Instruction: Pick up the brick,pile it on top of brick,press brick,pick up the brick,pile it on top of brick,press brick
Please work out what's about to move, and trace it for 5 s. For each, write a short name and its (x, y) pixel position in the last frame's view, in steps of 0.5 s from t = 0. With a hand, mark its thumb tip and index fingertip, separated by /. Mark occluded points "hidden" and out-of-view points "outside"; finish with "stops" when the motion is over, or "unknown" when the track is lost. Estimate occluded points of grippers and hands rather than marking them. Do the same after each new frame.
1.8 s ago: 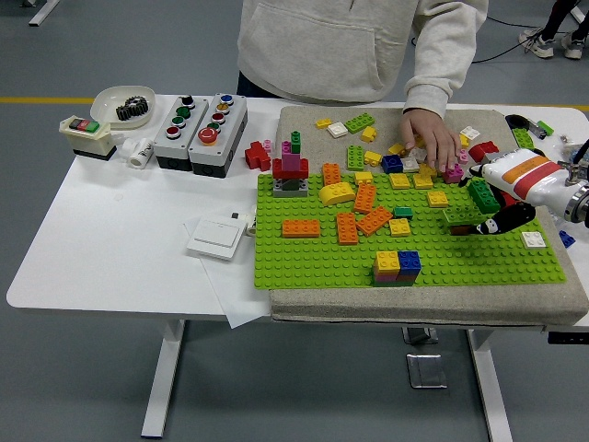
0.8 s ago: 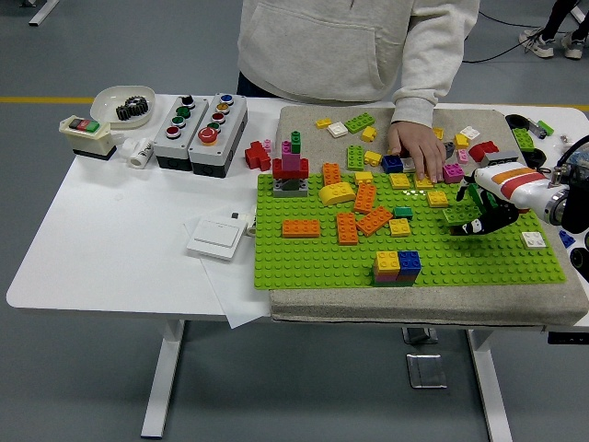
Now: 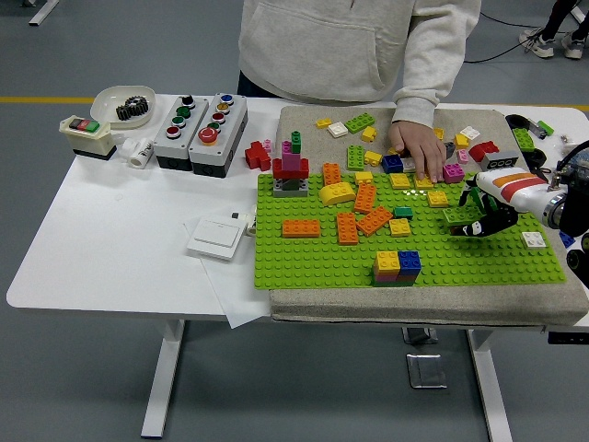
light green 2x4 brick: (462, 217) (462, 217) (462, 217) (462, 217) (462, 215) (461, 214) (461, 212) (459, 210) (448, 209) (426, 217) (406, 239)
white five-fingered robot hand: (452, 232)/(461, 204) (451, 231)/(462, 206) (451, 231)/(464, 206) (452, 229)/(464, 206) (453, 226)/(466, 206) (452, 225)/(468, 208) (452, 223)/(470, 209) (450, 220)/(469, 207) (440, 219)/(456, 204) (418, 227)/(430, 206) (402, 250)/(408, 227)

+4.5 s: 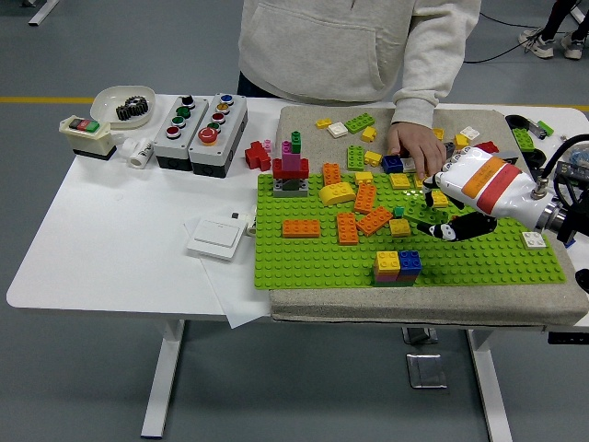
light green 2x4 brick: (426, 217) (406, 239) (399, 248) (399, 251) (401, 254) (402, 256) stops
white five-fingered robot hand: (418, 227)/(430, 206) (402, 250)/(408, 227) (396, 262)/(399, 237) (395, 265)/(400, 240) (396, 268)/(401, 243) (398, 270)/(402, 245) (399, 270)/(405, 245) (400, 273)/(399, 246) (401, 273)/(396, 246) (401, 273)/(395, 245) (400, 275)/(392, 244)

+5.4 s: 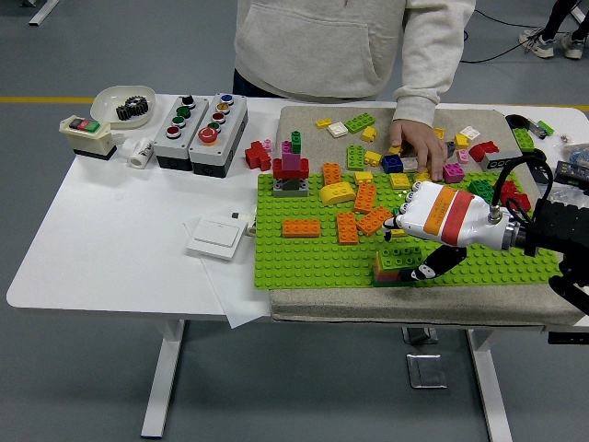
white five-fingered robot hand: (400, 275)/(387, 239) (398, 277)/(375, 228) (393, 275)/(364, 215) (384, 274)/(359, 209) (382, 275)/(359, 209) (384, 273)/(362, 207) (386, 271)/(363, 206) (386, 268)/(367, 195) (398, 273)/(386, 196) (400, 303)/(388, 233) (393, 326)/(380, 257)
human hand on the right: (396, 146)/(421, 172) (381, 139)/(409, 162) (331, 142)/(363, 160) stops
human hand on the left: outside outside outside outside (179, 84)/(181, 90) (196, 99)/(171, 99) stops

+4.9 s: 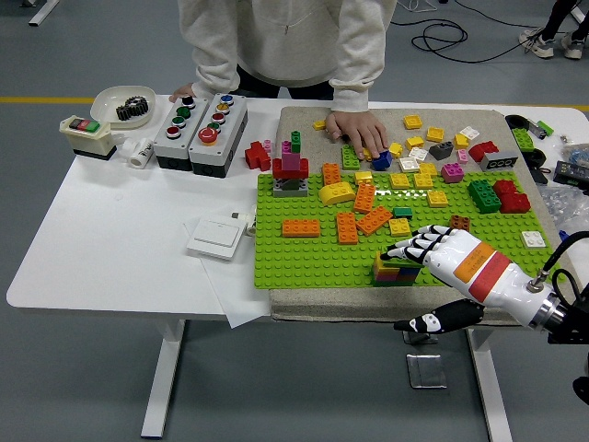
white five-fingered robot hand: (394, 326)/(381, 257) (391, 326)/(377, 259) (394, 329)/(380, 262) (392, 331)/(377, 264) (392, 332)/(377, 265) (391, 333)/(375, 266) (391, 333)/(374, 267) (389, 336)/(372, 269) stops
human hand on the right: (334, 139)/(361, 160) (334, 139)/(361, 160) (333, 136)/(361, 158) (360, 97)/(372, 127) (378, 48)/(365, 72) (288, 41)/(282, 48) (206, 36)/(201, 44) (119, 52)/(118, 64) (49, 36)/(68, 51) (42, 23)/(54, 30) (2, 38)/(10, 45)
human hand on the left: (195, 99)/(170, 99) (195, 99)/(170, 99) (195, 99)/(170, 99) (199, 83)/(179, 84) (211, 20)/(201, 24) outside (105, 22)/(100, 27) (30, 23)/(24, 27) outside outside outside

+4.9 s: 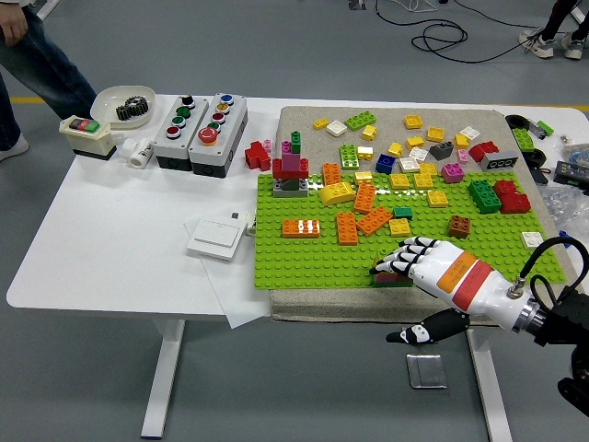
white five-fingered robot hand: (387, 338)/(369, 272) (386, 339)/(369, 273) (388, 334)/(372, 269) (394, 318)/(381, 250) (401, 322)/(390, 257) (402, 326)/(391, 260) (403, 329)/(391, 263) (402, 331)/(390, 266) (401, 331)/(389, 267) (400, 331)/(390, 269) (403, 316)/(393, 253)

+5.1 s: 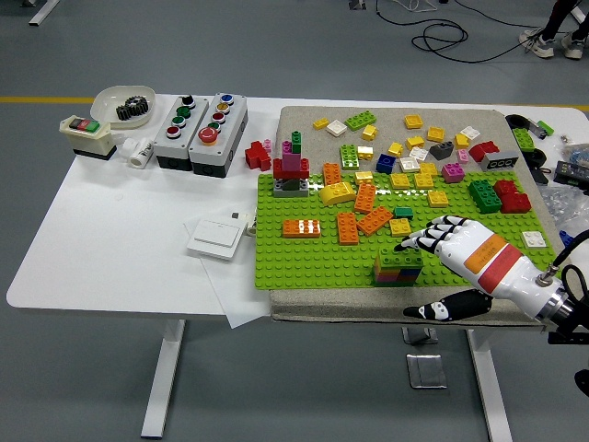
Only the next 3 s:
white five-fingered robot hand: (403, 312)/(394, 249) (419, 265)/(421, 202) (453, 195)/(467, 146) (496, 144)/(502, 121) (512, 150)/(509, 121) (516, 154)/(524, 131) (520, 157)/(531, 134)

